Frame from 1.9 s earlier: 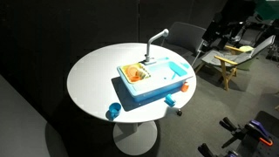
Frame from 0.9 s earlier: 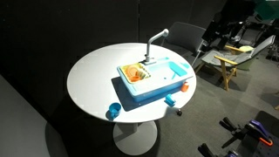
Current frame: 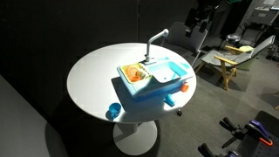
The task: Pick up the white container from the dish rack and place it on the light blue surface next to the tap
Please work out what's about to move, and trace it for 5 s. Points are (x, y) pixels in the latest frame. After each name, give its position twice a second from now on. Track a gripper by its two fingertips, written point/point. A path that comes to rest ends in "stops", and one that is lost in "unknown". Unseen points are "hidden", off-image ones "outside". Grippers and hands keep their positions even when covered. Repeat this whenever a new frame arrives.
gripper: (201, 33)/(188, 37) (187, 31)/(178, 38) (173, 33)/(166, 41) (162, 39)/(155, 47) (156, 49)/(151, 58) (155, 54)/(150, 63) (157, 54)/(148, 61) (156, 59)/(145, 65) (153, 67)/(143, 74) (154, 70)/(144, 77) (153, 71)/(143, 79)

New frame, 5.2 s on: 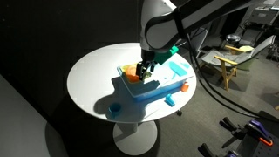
white plastic container: (141, 74) (141, 74) (141, 74) (141, 74) (141, 74) (140, 73) (139, 72) (138, 72) (137, 71) (136, 69) (136, 65)
gripper: (152, 71)/(142, 79) (151, 71)/(141, 78) (150, 71)/(141, 78) (150, 71)/(140, 79) (149, 71)/(140, 80) (148, 72)/(140, 78) (145, 73)/(142, 76) (144, 72)/(141, 75) (144, 71)/(141, 74) (143, 68)/(140, 71) (143, 63)/(140, 66)

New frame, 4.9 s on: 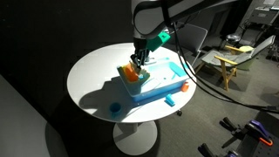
white plastic container: (136, 67) (136, 62) (143, 55) (154, 53) (164, 50) (173, 49) (181, 47) (187, 44) (194, 42) (202, 40) (210, 38)
gripper: (143, 65)/(140, 67) (144, 59)/(141, 61) (151, 53)/(147, 55) (159, 48)/(155, 51) (172, 47)/(167, 49) (182, 48)/(177, 50) (189, 46)/(184, 47) (195, 43)/(190, 44) (201, 42)/(196, 42) (209, 40)/(204, 39) (216, 37)/(211, 38)

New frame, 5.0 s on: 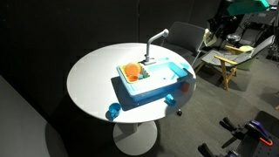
white plastic container: (210, 38) (209, 37) (206, 37) (202, 37) (197, 38) (193, 39) (189, 40) (185, 40) (181, 40) (179, 43) (177, 45)
gripper: (216, 37)/(211, 38) (216, 36)/(211, 37) (213, 35)/(209, 36) (209, 34)/(206, 36) (204, 35)/(202, 37) (199, 35)/(198, 37) (196, 35)/(196, 38) (191, 36)/(191, 38) (187, 35)/(187, 37) (184, 36)/(185, 38) (182, 41)/(183, 42)

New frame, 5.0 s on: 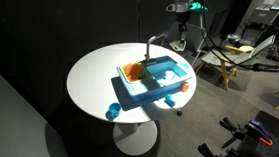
white plastic container: (177, 45) (172, 46) (169, 46) (169, 46) (168, 46) (167, 47) (166, 47) (164, 49) stops
gripper: (182, 41)/(183, 42) (176, 41)/(177, 43) (173, 42)/(174, 44) (173, 42)/(174, 44) (173, 42)/(174, 44) (173, 43)/(173, 45) (170, 44)/(170, 46) (168, 45)/(168, 47) (167, 47)/(168, 49) stops

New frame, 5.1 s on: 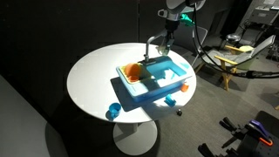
white plastic container: (163, 50) (164, 50) (161, 55) stops
gripper: (167, 47)/(167, 49) (168, 47)/(169, 49) (168, 46)/(169, 49) (167, 43)/(170, 49) (165, 44)/(167, 50) (166, 44)/(167, 50) (171, 44)/(170, 49) (173, 46)/(171, 50) (176, 49)/(171, 53) (174, 53)/(166, 58) (169, 58)/(158, 63)

